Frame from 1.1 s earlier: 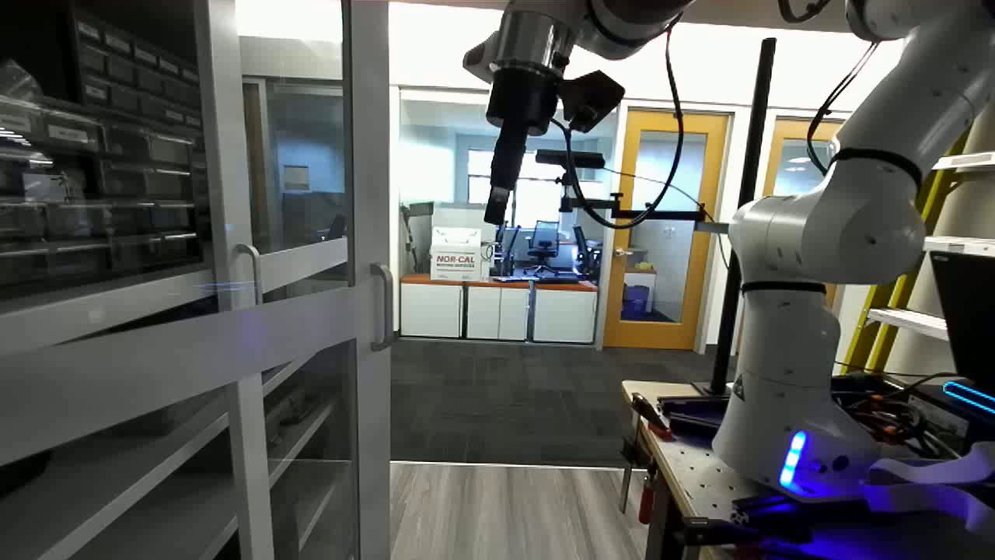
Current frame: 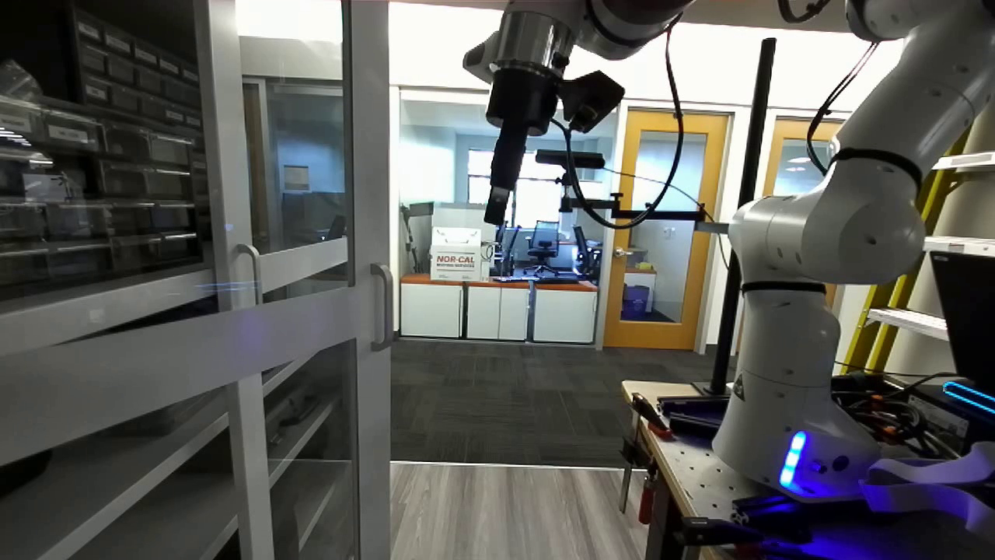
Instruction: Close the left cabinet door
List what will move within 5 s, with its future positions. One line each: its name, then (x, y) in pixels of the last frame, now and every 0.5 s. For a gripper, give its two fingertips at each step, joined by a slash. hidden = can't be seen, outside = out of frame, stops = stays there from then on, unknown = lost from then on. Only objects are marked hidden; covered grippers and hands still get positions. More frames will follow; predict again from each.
gripper: (492, 222)/(492, 223) (491, 223)/(490, 223) (490, 226)/(486, 226) (490, 228)/(479, 228) (472, 240)/(443, 238) (445, 255)/(410, 258) (425, 271)/(385, 278) (412, 281)/(372, 286) (393, 290)/(374, 293) (387, 291)/(380, 292) (376, 288)/(368, 290)

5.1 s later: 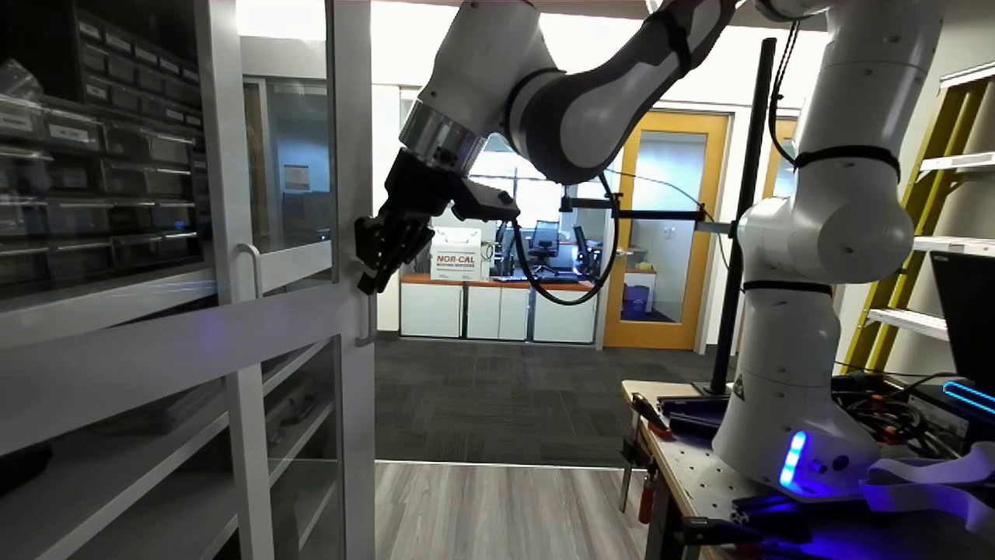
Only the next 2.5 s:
glass cabinet door with gray frame: (185, 283) (167, 284) (149, 284) (132, 285) (120, 287) (120, 287)
gripper: (372, 288)/(365, 289) (332, 282)/(325, 284) (295, 279)/(289, 280) (267, 276)/(262, 278) (235, 274)/(230, 276) (241, 275)/(222, 283)

